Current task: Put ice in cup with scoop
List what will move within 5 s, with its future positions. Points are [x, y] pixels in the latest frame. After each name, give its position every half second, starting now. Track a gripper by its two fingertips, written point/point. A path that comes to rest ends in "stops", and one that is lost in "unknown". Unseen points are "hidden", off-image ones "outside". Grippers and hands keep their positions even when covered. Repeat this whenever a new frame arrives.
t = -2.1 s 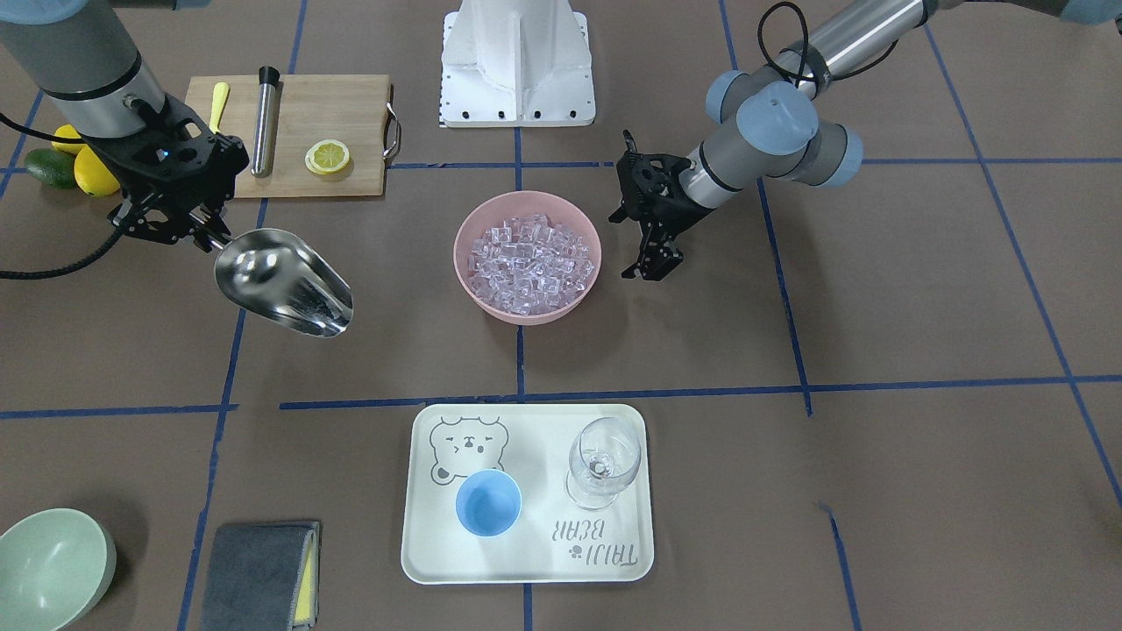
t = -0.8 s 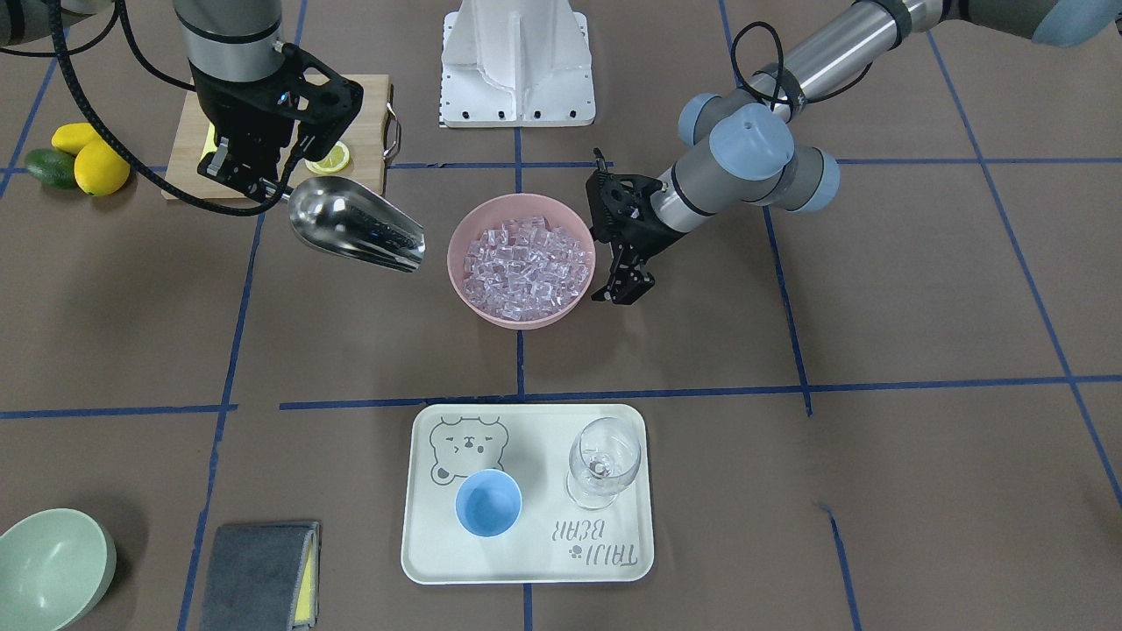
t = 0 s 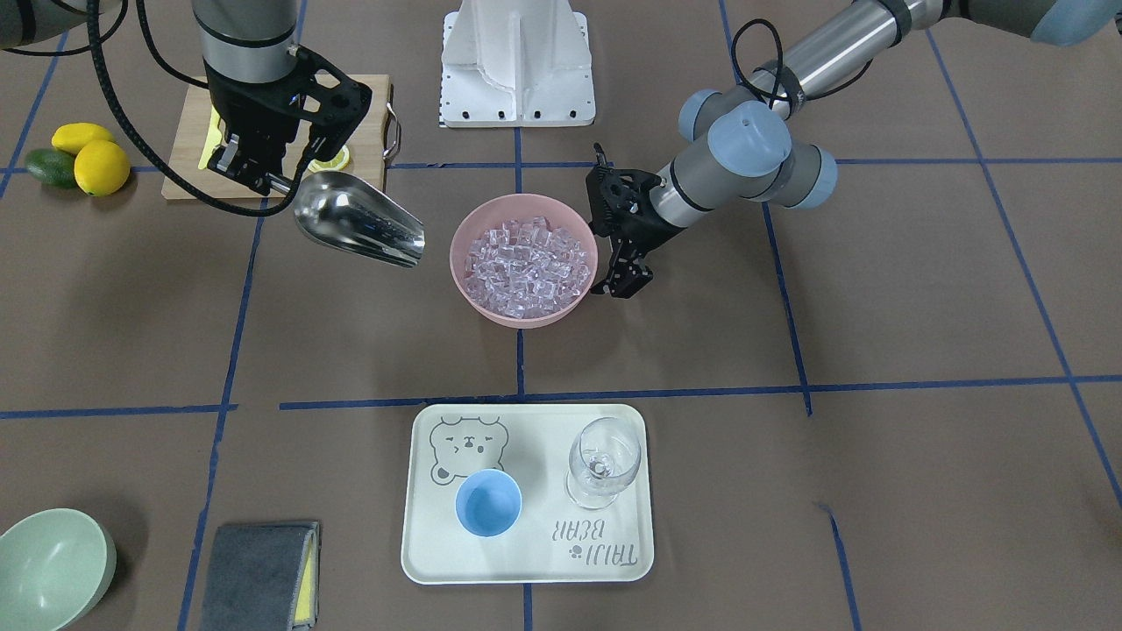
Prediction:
metal ice scoop: [349, 214] [359, 217] [369, 219] [385, 219] [407, 214] [416, 214] [423, 215] [430, 215] [438, 217] [449, 222] [461, 228]
robot's left gripper: [594, 291]/[584, 238] [594, 283]/[585, 230] [591, 278]/[583, 225] [588, 276]/[581, 222] stops
robot's right gripper: [273, 179]/[264, 191] [281, 178]/[272, 190] [294, 191]/[286, 204] [319, 193]/[314, 205] [336, 186]/[333, 199] [357, 188]/[354, 201] [352, 177]/[351, 190] [367, 176]/[367, 189] [373, 178]/[374, 191] [381, 179]/[382, 191] [400, 196]/[401, 209]

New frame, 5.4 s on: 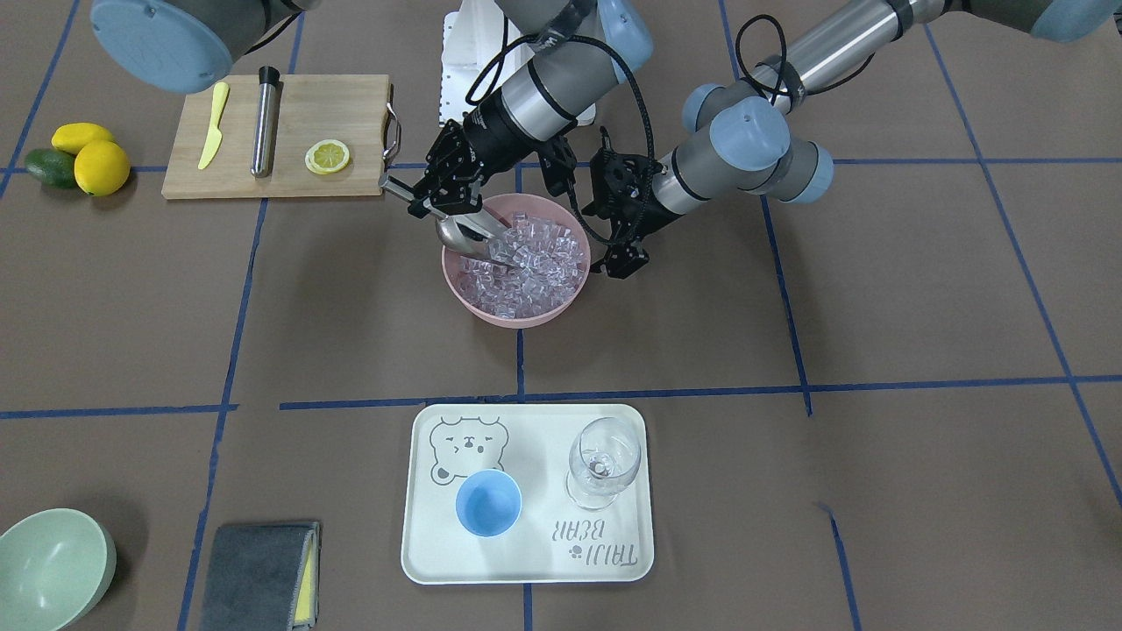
metal ice scoop: [472, 233] [475, 235] [478, 237] [474, 240] [470, 242] [471, 245] [476, 248] [481, 250] [475, 254] [465, 257] [454, 262]
portion of clear ice cubes: [519, 259] [519, 256] [519, 252] [519, 252] [519, 251] [522, 252] [527, 254] [532, 256] [519, 260] [501, 266] [482, 272]
robot's right gripper: [411, 202]/[413, 214] [421, 212]/[422, 224] [410, 215]/[412, 226] [411, 225]/[411, 236] [397, 234]/[396, 245] [403, 236]/[401, 248] [412, 242]/[409, 253] [414, 245]/[411, 256] [410, 249]/[406, 261] [409, 251]/[405, 263] [390, 251]/[383, 264]

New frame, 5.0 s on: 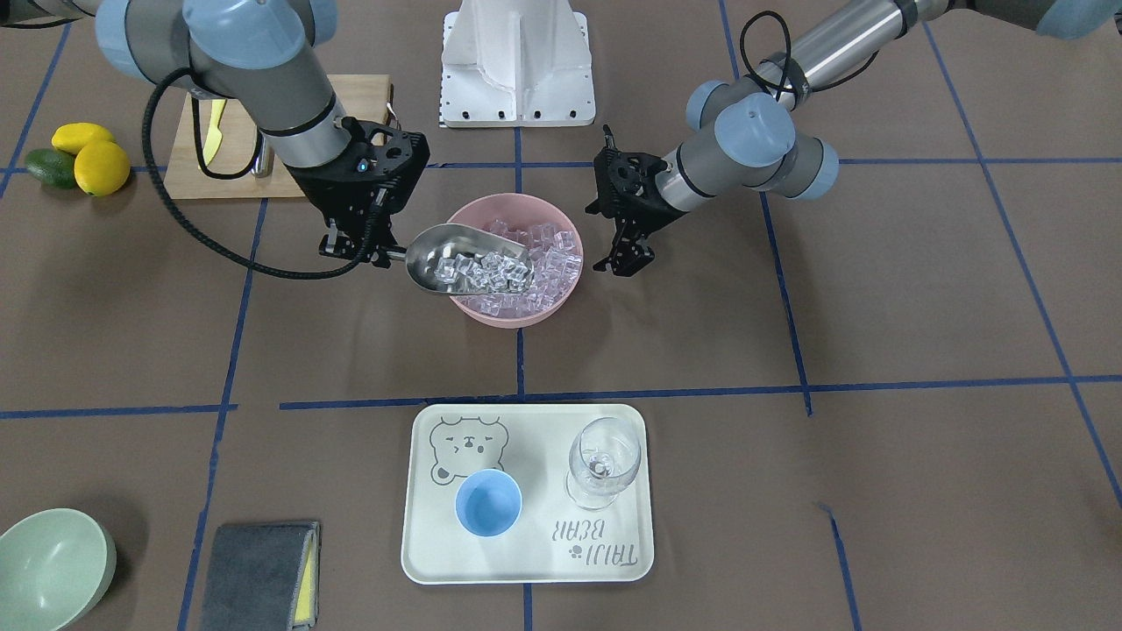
metal ice scoop: [456, 261] [405, 274] [377, 292] [365, 309] [359, 328] [374, 357] [389, 387] [406, 401] [424, 406] [439, 413] [429, 436]
portion of clear ice cubes: [484, 272] [429, 291] [399, 312] [384, 330] [377, 347] [393, 378] [408, 409] [425, 423] [444, 428] [458, 434] [448, 456]
robot's left gripper: [596, 267]/[589, 215] [651, 280]/[635, 226] [745, 324]/[705, 269] [857, 358]/[795, 308] [892, 364]/[828, 319] [944, 370]/[873, 328] [982, 373]/[907, 336] [993, 375]/[917, 340] [1005, 377]/[927, 345] stops
robot's right gripper: [391, 251]/[385, 264] [342, 250]/[333, 264] [318, 255]/[305, 268] [314, 263]/[300, 274] [311, 273]/[297, 284] [314, 286]/[300, 297] [344, 322]/[330, 333] [355, 330]/[339, 341] [366, 331]/[352, 342] [394, 342]/[380, 353] [382, 357]/[367, 368]

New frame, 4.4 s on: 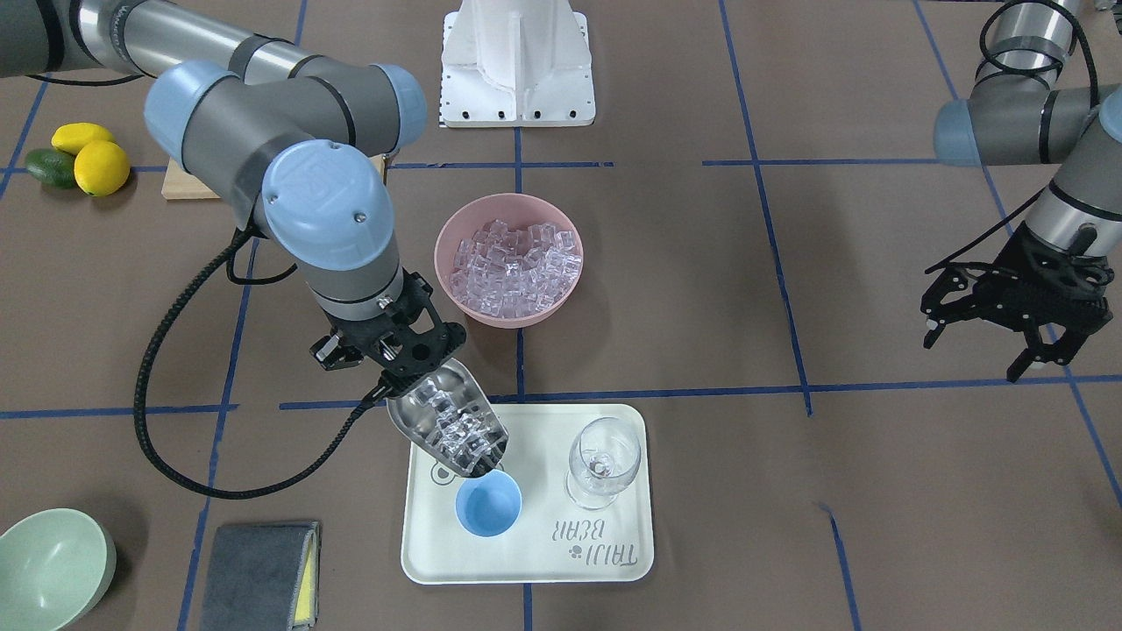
metal ice scoop: [440, 410] [430, 433] [426, 450] [418, 451] [408, 449] [392, 445] [375, 438] [355, 429] [276, 397] [186, 389] [97, 381]
portion of clear ice cubes: [459, 431] [449, 453] [448, 470] [453, 479] [459, 487] [478, 499] [494, 507] stops
robot's left gripper: [1007, 376]/[930, 345] [1007, 375]/[931, 345] [1007, 375]/[931, 345] [1007, 373]/[931, 343] [1009, 372]/[933, 342] [1009, 372]/[933, 342] [1008, 372]/[932, 342] [1008, 371]/[932, 341] [1010, 369]/[932, 338] [1013, 358]/[934, 327] [1013, 352]/[934, 320]
robot's right gripper: [391, 340]/[377, 351] [386, 355]/[371, 366] [372, 359]/[357, 371] [354, 353]/[338, 365] [352, 357]/[336, 370] [336, 362]/[321, 376] [315, 362]/[301, 377] [291, 352]/[276, 367] [215, 328]/[199, 342] [104, 315]/[85, 328] [59, 305]/[39, 316]

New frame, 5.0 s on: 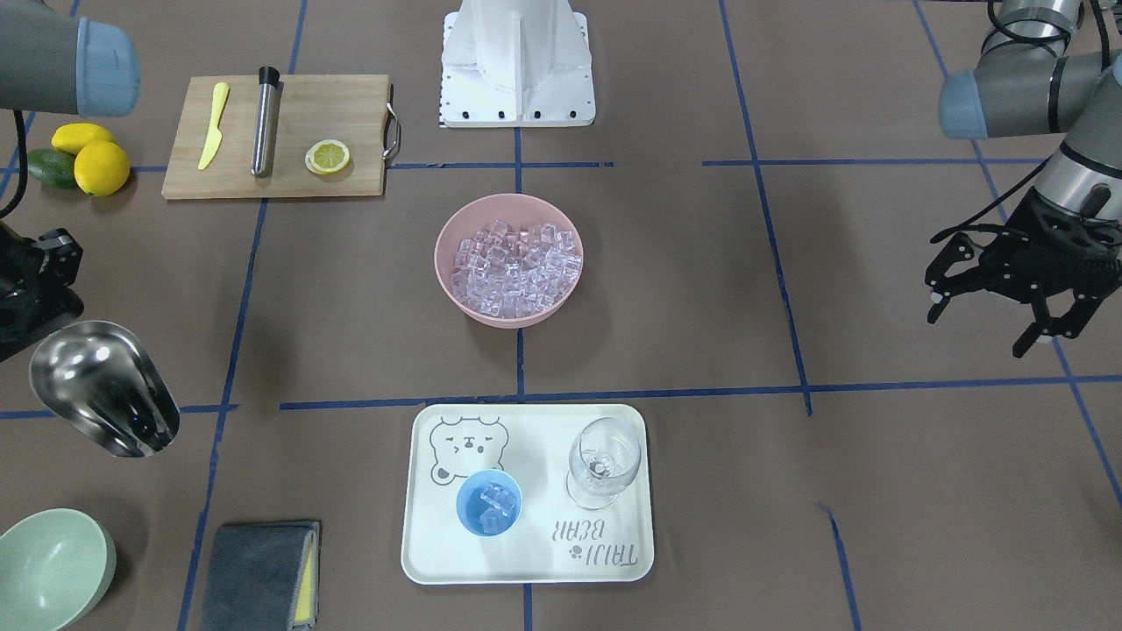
metal ice scoop: [98, 382] [62, 358] [84, 319] [111, 287] [129, 288] [137, 289] [144, 290] stops
robot's left gripper: [1013, 352]/[934, 321] [1014, 350]/[935, 319] [1013, 349]/[934, 319] [1013, 350]/[935, 320] [1012, 351]/[934, 320] [1012, 351]/[934, 320] [1013, 349]/[935, 319] [1060, 336]/[981, 313] outside/[1108, 270] outside outside
robot's right gripper: [59, 305]/[39, 316] [75, 279]/[54, 283] [99, 229]/[82, 229] [146, 221]/[131, 220] [157, 226]/[142, 225] [176, 230]/[159, 229] [198, 221]/[148, 222] [77, 237]/[1, 242] outside outside outside

